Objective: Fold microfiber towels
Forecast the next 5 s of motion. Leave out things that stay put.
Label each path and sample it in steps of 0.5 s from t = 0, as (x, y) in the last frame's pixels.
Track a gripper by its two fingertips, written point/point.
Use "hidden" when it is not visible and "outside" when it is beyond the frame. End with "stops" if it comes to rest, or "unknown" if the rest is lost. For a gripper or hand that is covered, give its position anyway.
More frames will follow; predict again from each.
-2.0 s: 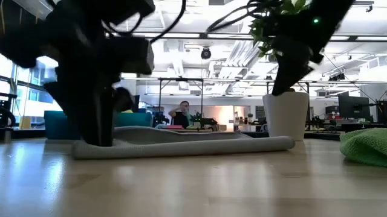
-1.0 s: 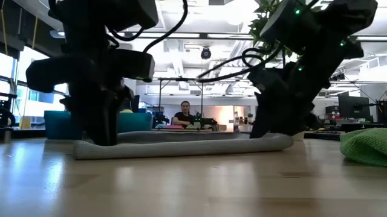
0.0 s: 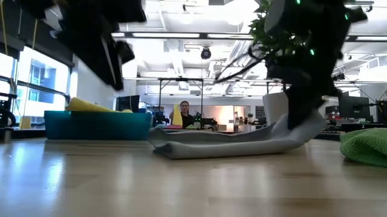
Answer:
gray microfiber towel: (243, 139) (247, 130) (215, 122) (210, 121) (213, 123) (205, 124) (178, 126) (236, 125) (275, 124) (286, 125) (289, 128)
robot's left gripper: (124, 90)/(118, 86) (101, 9)/outside outside outside outside outside outside outside outside outside outside
robot's right gripper: (290, 130)/(290, 130) (258, 101)/(258, 101) (241, 82)/(241, 82) (267, 89)/(267, 89) (284, 97)/(284, 97) (208, 86)/(208, 86) (229, 95)/(229, 95) (276, 90)/(276, 90) (337, 83)/(337, 83) (336, 91)/(336, 91) (275, 117)/(275, 117)

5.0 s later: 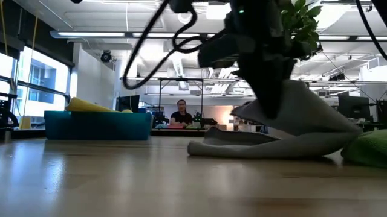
gray microfiber towel: (289, 128) (259, 121) (259, 118) (293, 121) (297, 118) (302, 116) (302, 117) (302, 121) (296, 126) (272, 136) (263, 140)
robot's left gripper: outside outside outside outside outside outside outside outside (133, 11)/(127, 2) (136, 15)/(130, 6) (135, 13)/(129, 2)
robot's right gripper: (275, 117)/(275, 117) (257, 89)/(257, 88) (273, 81)/(273, 81) (323, 91)/(323, 91) (326, 86)/(326, 86) (297, 84)/(297, 84) (300, 99)/(300, 99) (325, 90)/(325, 90) (277, 102)/(277, 102) (241, 109)/(249, 112) (263, 68)/(267, 75)

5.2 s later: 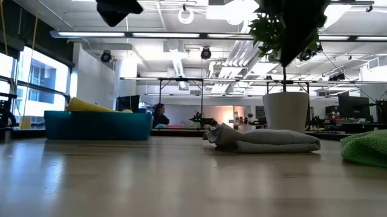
gray microfiber towel: (263, 140) (263, 140) (263, 140) (263, 140) (263, 140) (271, 140) (271, 140) (246, 137) (197, 123) (145, 107) (118, 105)
robot's left gripper: (143, 14)/(139, 2) (179, 51)/(180, 43) (201, 67)/(204, 60) (204, 107)/(212, 101) (201, 116)/(218, 106) (217, 141)/(238, 132) (227, 142)/(237, 141) (230, 140)/(230, 140) (192, 104)/(192, 104) (142, 87)/(142, 87) (106, 99)/(106, 100)
robot's right gripper: (279, 63)/(281, 66) (299, 71)/(299, 80) (292, 84)/(295, 91) (302, 92)/(300, 98) (303, 92)/(300, 99) (305, 95)/(302, 101) (307, 98)/(304, 104) (307, 98)/(304, 104) (308, 100)/(305, 105) stops

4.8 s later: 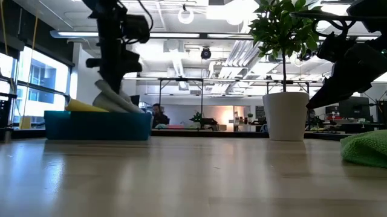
gray microfiber towel: (119, 104) (117, 107) (115, 111) stops
robot's left gripper: (115, 92)/(115, 92) (101, 100)/(105, 102) (113, 76)/(120, 76) (162, 57)/(165, 52) (177, 36)/(176, 25) (177, 19)/(175, 2) (181, 18)/(180, 2) (182, 19)/(181, 4) (183, 18)/(181, 3) (182, 19)/(180, 4) (181, 21)/(178, 6)
robot's right gripper: (309, 102)/(306, 107) (309, 102)/(306, 107) (309, 102)/(306, 107) (309, 102)/(306, 107) (309, 102)/(306, 107) (282, 60)/(285, 73) (279, 47)/(281, 60) (264, 28)/(264, 43) (246, 59)/(246, 74) (326, 91)/(316, 109) outside

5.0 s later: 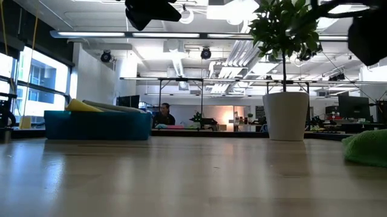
green microfiber towel: (372, 148) (356, 148) (311, 142) (303, 141) (303, 141) (303, 140) (299, 128) (277, 103) (237, 93) (229, 90) (229, 90)
robot's left gripper: (181, 21)/(178, 6) (181, 21)/(178, 7) (178, 24)/(175, 11) (167, 29)/(163, 15) (166, 26)/(161, 11) (168, 24)/(164, 9) (167, 25)/(163, 10) (174, 36)/(166, 29) (195, 42)/(199, 36) (194, 44)/(198, 39) (191, 86)/(196, 88)
robot's right gripper: outside outside (225, 103)/(233, 104) (317, 101)/(287, 103) (351, 154)/(312, 141) (304, 138)/(286, 126) (279, 102)/(278, 102) (234, 30)/(234, 30) outside outside outside

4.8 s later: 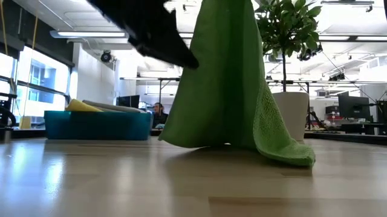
green microfiber towel: (230, 90) (229, 90) (228, 83) (212, 76) (194, 75) (190, 72) (187, 68) (193, 63) (189, 77) (186, 91) (191, 97)
robot's left gripper: (193, 68)/(198, 67) (188, 109)/(192, 113) (170, 91)/(171, 91) (134, 26)/(134, 26) (124, 6)/(124, 6) outside outside outside (142, 26)/(142, 26) (96, 74)/(96, 74) (7, 43)/(7, 43)
robot's right gripper: outside outside outside (237, 13)/(237, 13) (204, 5)/(204, 5) outside outside outside (248, 18)/(248, 18) (278, 67)/(278, 67) (290, 39)/(290, 39)

